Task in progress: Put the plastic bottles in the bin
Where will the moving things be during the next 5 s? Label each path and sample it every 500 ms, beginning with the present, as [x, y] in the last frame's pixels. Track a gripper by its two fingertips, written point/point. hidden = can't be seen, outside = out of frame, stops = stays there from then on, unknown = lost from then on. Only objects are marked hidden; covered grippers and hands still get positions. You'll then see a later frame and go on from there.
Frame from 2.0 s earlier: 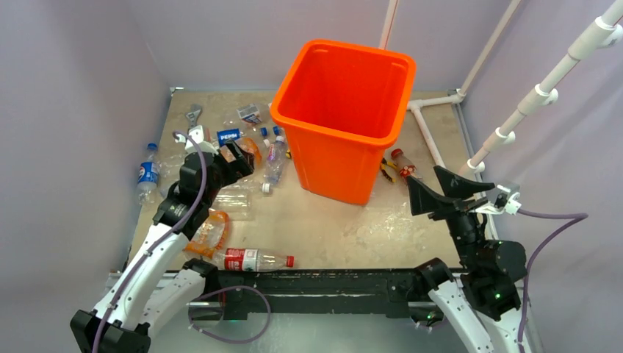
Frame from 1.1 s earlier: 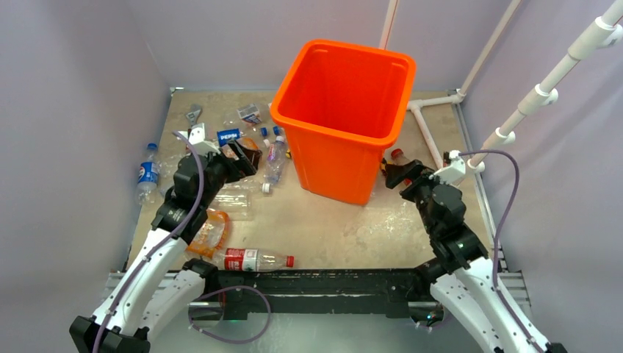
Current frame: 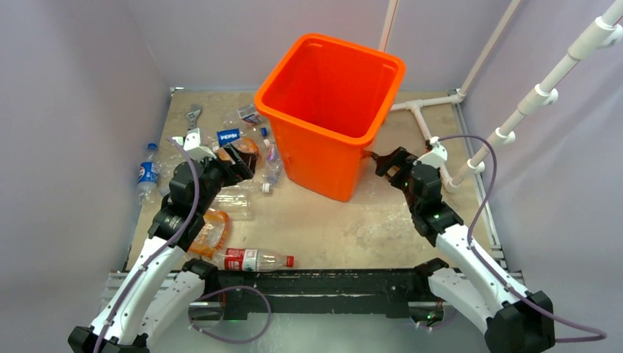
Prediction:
small bottle with wide red cap: hidden [406, 168] [406, 168] hidden hidden hidden [415, 142] [428, 132] [407, 117] [370, 137] [346, 144]
robot's left gripper: [231, 160]/[256, 154] [231, 162]/[256, 156] [232, 164]/[257, 158] [233, 164]/[258, 158] [233, 164]/[258, 158] [233, 164]/[258, 158] [229, 164]/[254, 157] [207, 145]/[233, 134] [210, 111]/[235, 104] [249, 91]/[267, 104] [307, 103]/[310, 130]
robot's right gripper: [380, 158]/[404, 169] [399, 163]/[422, 179] [406, 160]/[428, 177] [398, 159]/[420, 174] [397, 164]/[419, 178] [400, 169]/[415, 178] [399, 157]/[413, 165] [408, 150]/[424, 157] [400, 137]/[418, 129] [369, 172]/[377, 150] [352, 181]/[355, 157]

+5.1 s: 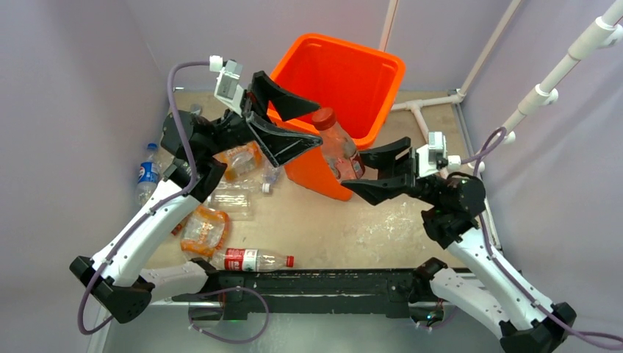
orange plastic bin: [330, 115] [330, 115] [330, 115] [330, 115] [330, 115] [331, 116] [334, 118] [333, 120] [332, 120] [333, 119] [350, 119]
small bottle with wide red cap: [339, 145] [325, 142] [314, 119] [307, 59] hidden hidden hidden hidden hidden hidden hidden
robot's left gripper: [319, 104]/[320, 136] [326, 114]/[327, 129] [312, 96]/[318, 111] [299, 20]/[313, 34] [323, 57]/[344, 71] [280, 41]/[318, 54] [274, 75]/[304, 81] [279, 83]/[284, 84] [267, 93]/[273, 94] [278, 89]/[283, 90] [298, 89]/[303, 89]
robot's right gripper: [344, 178]/[347, 155] [327, 176]/[330, 153] [332, 179]/[340, 142] [381, 162]/[400, 136] [380, 134]/[406, 134] [370, 125]/[397, 131] [374, 101]/[401, 112] [373, 101]/[395, 110] [365, 97]/[385, 104] [371, 92]/[395, 98] [385, 76]/[414, 86]

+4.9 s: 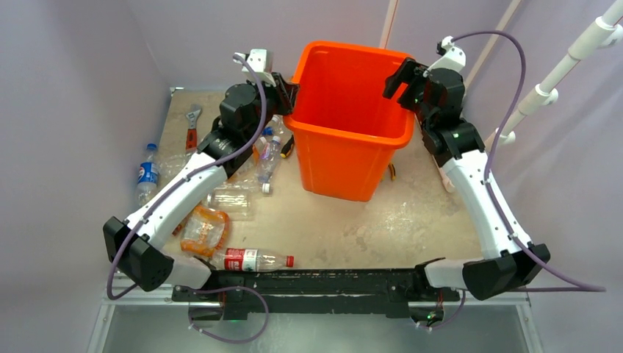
clear jar with silver lid: [230, 204] [230, 204] [230, 204] [230, 204] [230, 204] [230, 204] [230, 204] [228, 202] [225, 199] [217, 182] [209, 163]
robot's left gripper: [297, 89]/[302, 89] [293, 94]/[317, 99] [288, 103]/[318, 111] [251, 110]/[283, 114] [217, 170]/[248, 158] [227, 210]/[251, 191] [233, 207]/[246, 180] [230, 205]/[238, 180] [234, 204]/[240, 182] [235, 201]/[242, 181] [226, 181]/[238, 163]
robot's right gripper: [386, 79]/[414, 89] [384, 74]/[416, 84] [401, 78]/[433, 82] [363, 142]/[379, 117] [359, 200]/[366, 166] [359, 215]/[364, 181] [358, 220]/[363, 185] stops

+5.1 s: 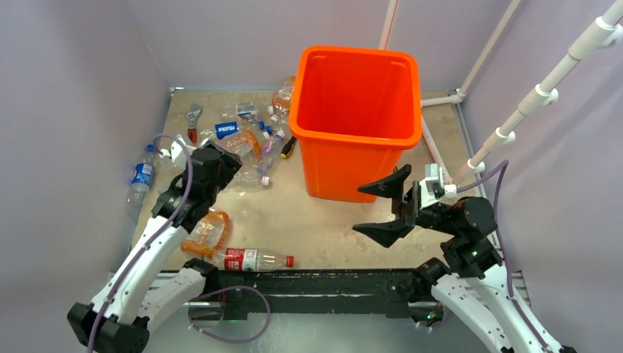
clear jar with silver lid: [206, 158] [213, 120] [260, 131] [302, 145] [317, 153] [316, 153] [315, 150] [314, 147] [315, 146] [331, 123] [358, 79]
robot's left gripper: [222, 173]/[236, 157] [219, 128]/[235, 130] [275, 126]/[280, 150] [294, 139]/[293, 169] [312, 151]/[311, 179] [309, 152]/[309, 180] [308, 148]/[309, 175] [308, 145]/[309, 173] [306, 145]/[308, 172] [274, 117]/[289, 156] [207, 113]/[239, 106]
robot's right gripper: [353, 224]/[357, 188] [354, 222]/[350, 184] [356, 174]/[357, 131] [327, 125]/[334, 92] [319, 118]/[329, 82] [306, 131]/[318, 97] [313, 139]/[324, 104] [311, 136]/[320, 111] [315, 131]/[321, 112] [349, 98]/[360, 81] [361, 59]/[381, 60]

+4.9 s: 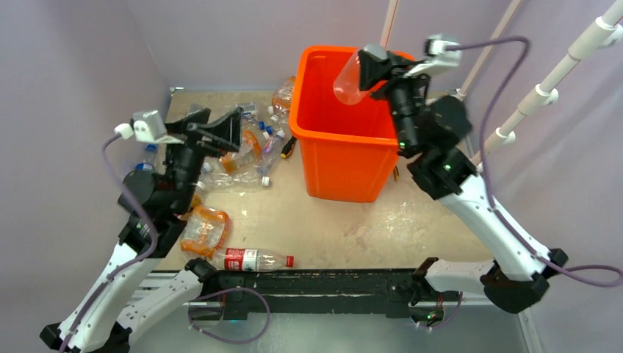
clear jar with silver lid: [357, 75] [364, 107] [361, 132] hidden hidden hidden hidden hidden hidden hidden hidden
clear bottle with white cap: [238, 179] [238, 179] [238, 179] [238, 179] [238, 179] [238, 179] [238, 179] [234, 169] [220, 141] [226, 105] [249, 111]
robot's left gripper: [211, 106]/[242, 107] [195, 147]/[225, 129] [204, 155]/[233, 137] [213, 162]/[240, 144] [222, 182]/[238, 159] [230, 192]/[239, 170] [233, 190]/[239, 172] [236, 182]/[239, 175] [221, 153]/[223, 145] [237, 90]/[238, 88] [238, 93]/[239, 98]
robot's right gripper: [366, 49]/[388, 50] [367, 78]/[385, 81] [359, 83]/[386, 86] [360, 147]/[376, 120] [359, 190]/[366, 155] [359, 194]/[365, 159] [360, 197]/[366, 162] [359, 197]/[365, 164] [357, 195]/[363, 161] [324, 156]/[326, 125] [282, 143]/[289, 117]

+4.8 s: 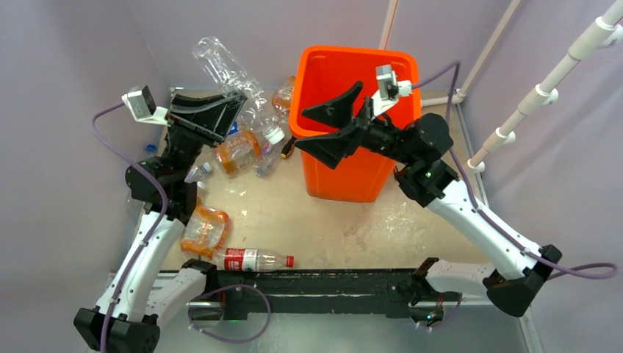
clear bottle with white cap: [237, 89] [272, 156] [297, 204] [294, 202] [298, 201] stops
tall bottle with red label and cap: [252, 259] [252, 260] [250, 267] [255, 259] [274, 246] [292, 233] [284, 241] [274, 249] [265, 257] [265, 238] [267, 176]
robot's left gripper: [241, 90]/[242, 94] [236, 99]/[236, 99] [235, 97]/[241, 99] [237, 156]/[256, 146] [272, 193]/[291, 178] [266, 196]/[283, 179] [255, 211]/[274, 190] [240, 242]/[262, 221] [243, 257]/[266, 240] [256, 244]/[262, 240] [258, 148]/[264, 144]
robot's right gripper: [296, 141]/[302, 112] [269, 145]/[273, 119] [276, 136]/[287, 112] [313, 168]/[327, 138] [325, 183]/[341, 158] [332, 188]/[349, 162] [333, 189]/[350, 163] [332, 189]/[349, 164] [331, 189]/[349, 165] [331, 190]/[348, 166] [319, 194]/[330, 164]

